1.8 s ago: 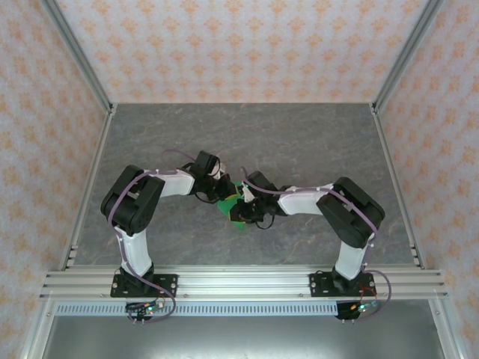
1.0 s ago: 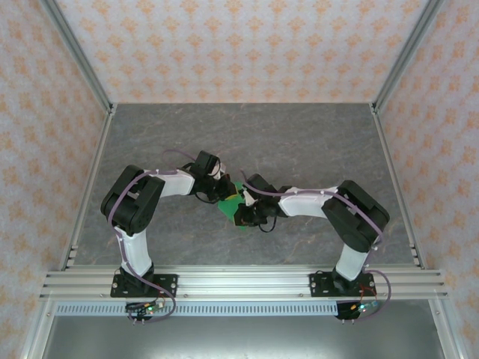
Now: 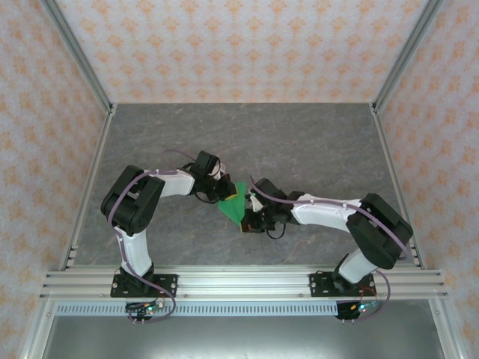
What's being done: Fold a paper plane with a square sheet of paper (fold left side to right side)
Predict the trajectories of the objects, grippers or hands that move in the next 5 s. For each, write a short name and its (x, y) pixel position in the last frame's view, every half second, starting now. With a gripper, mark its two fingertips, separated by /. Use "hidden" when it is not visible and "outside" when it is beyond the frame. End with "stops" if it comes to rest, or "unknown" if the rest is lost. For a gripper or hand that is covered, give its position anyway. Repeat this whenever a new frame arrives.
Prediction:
robot's left gripper: (236, 195)/(236, 195) (236, 195)/(236, 195) (235, 195)/(236, 194) (235, 201)/(235, 201) (241, 209)/(241, 209) (240, 211)/(240, 211) (239, 207)/(239, 207) (234, 194)/(234, 194) (228, 179)/(228, 179) (216, 166)/(216, 166) (237, 181)/(237, 181)

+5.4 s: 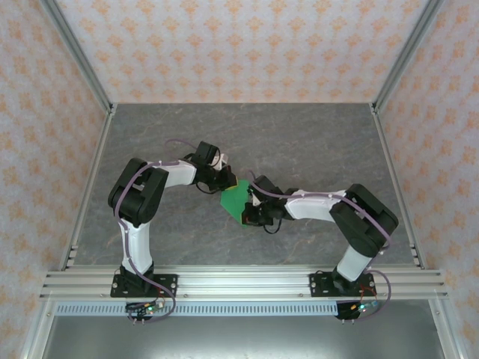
green paper sheet: (237, 198) (237, 198) (237, 198) (237, 198) (238, 197) (240, 195) (241, 183) (242, 172) (242, 162) (247, 167) (253, 181)
robot's left gripper: (236, 185)/(236, 185) (236, 185)/(236, 185) (232, 177)/(238, 174) (230, 194)/(235, 191) (237, 195)/(242, 192) (243, 187)/(244, 187) (243, 159)/(243, 159) (243, 149)/(243, 149) (244, 151)/(244, 151) (221, 160)/(233, 156) (163, 161)/(180, 156)
robot's right gripper: (245, 223)/(245, 223) (248, 229)/(248, 229) (259, 220)/(263, 221) (254, 207)/(263, 209) (255, 205)/(265, 208) (260, 203)/(271, 207) (258, 187)/(267, 195) (247, 178)/(250, 186) (245, 179)/(246, 181) (252, 185)/(252, 185) (266, 193)/(266, 193)

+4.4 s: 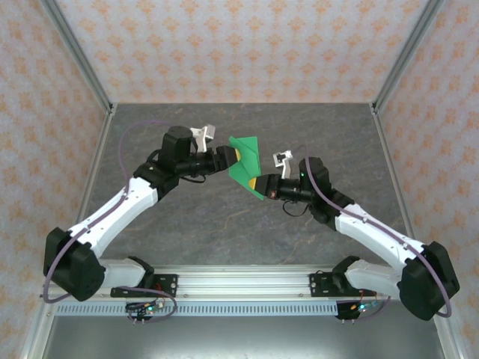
green paper sheet: (246, 164) (252, 178) (253, 191) (250, 198) (252, 199) (253, 199) (251, 198) (249, 196) (249, 196) (250, 201) (251, 207)
robot's left gripper: (230, 160)/(240, 156) (171, 159)/(188, 155) (156, 165)/(175, 159) (175, 169)/(193, 164) (220, 191)/(233, 185) (237, 191)/(244, 187) (243, 184)/(244, 184) (239, 182)/(239, 182) (241, 181)/(241, 181) (241, 185)/(241, 185) (230, 193)/(239, 190)
robot's right gripper: (250, 184)/(250, 184) (265, 194)/(265, 194) (260, 203)/(260, 201) (243, 219)/(260, 205) (270, 194)/(292, 197) (276, 189)/(291, 198) (268, 192)/(283, 199) (258, 186)/(267, 190) (255, 188)/(260, 190) (258, 194)/(259, 194) (261, 202)/(261, 202)

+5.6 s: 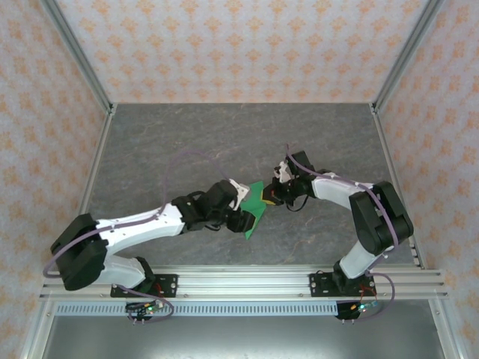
robot's left gripper: (242, 214)/(253, 220) (250, 219)/(262, 227) (248, 221)/(258, 228) (249, 223)/(255, 227) (250, 225)/(254, 227) (251, 226)/(254, 228) (254, 229)/(255, 229) (256, 228)/(256, 228) (259, 227)/(259, 227) (256, 226)/(256, 226) (255, 225)/(255, 225)
robot's right gripper: (262, 199)/(262, 200) (262, 201)/(262, 201) (262, 201)/(262, 201) (262, 203)/(262, 203) (262, 200)/(262, 200) (262, 201)/(263, 201) (268, 186)/(273, 190) (283, 191)/(293, 197) (276, 205)/(284, 210) (260, 207)/(266, 210) (258, 206)/(263, 209)

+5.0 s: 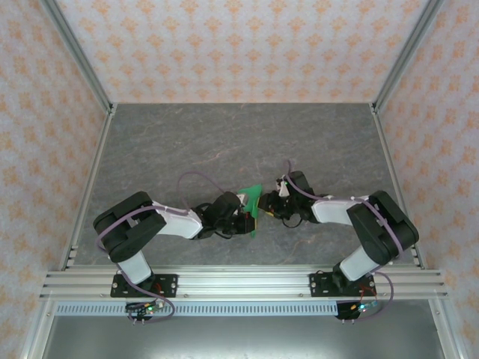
robot's left gripper: (255, 225)/(255, 225) (255, 225)/(255, 225) (251, 223)/(257, 223) (237, 209)/(244, 207) (243, 205)/(248, 203) (247, 204)/(251, 202) (248, 205)/(251, 204) (249, 204)/(249, 204) (246, 204)/(246, 204) stops
robot's right gripper: (258, 206)/(263, 209) (253, 204)/(258, 208) (253, 205)/(258, 208) (253, 205)/(258, 208) (253, 205)/(258, 208) (253, 205)/(258, 208) (253, 205)/(258, 208) (252, 204)/(258, 208) (250, 192)/(260, 198) (247, 192)/(257, 199) (244, 193)/(255, 199)

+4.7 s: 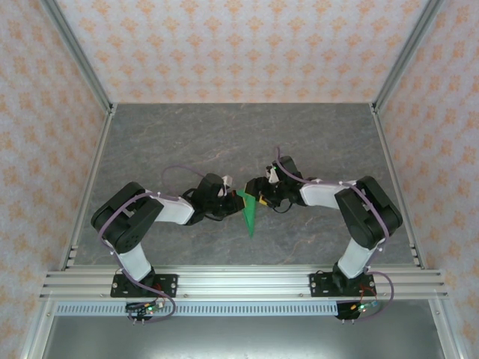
robot's left gripper: (245, 205)/(245, 205) (243, 206)/(244, 205) (243, 206)/(243, 206) (243, 207)/(243, 207) (244, 205)/(244, 205) (244, 206)/(244, 206) (244, 206)/(244, 206) (244, 206)/(244, 206) (244, 206)/(244, 206) (243, 206)/(244, 206) (235, 204)/(239, 203)

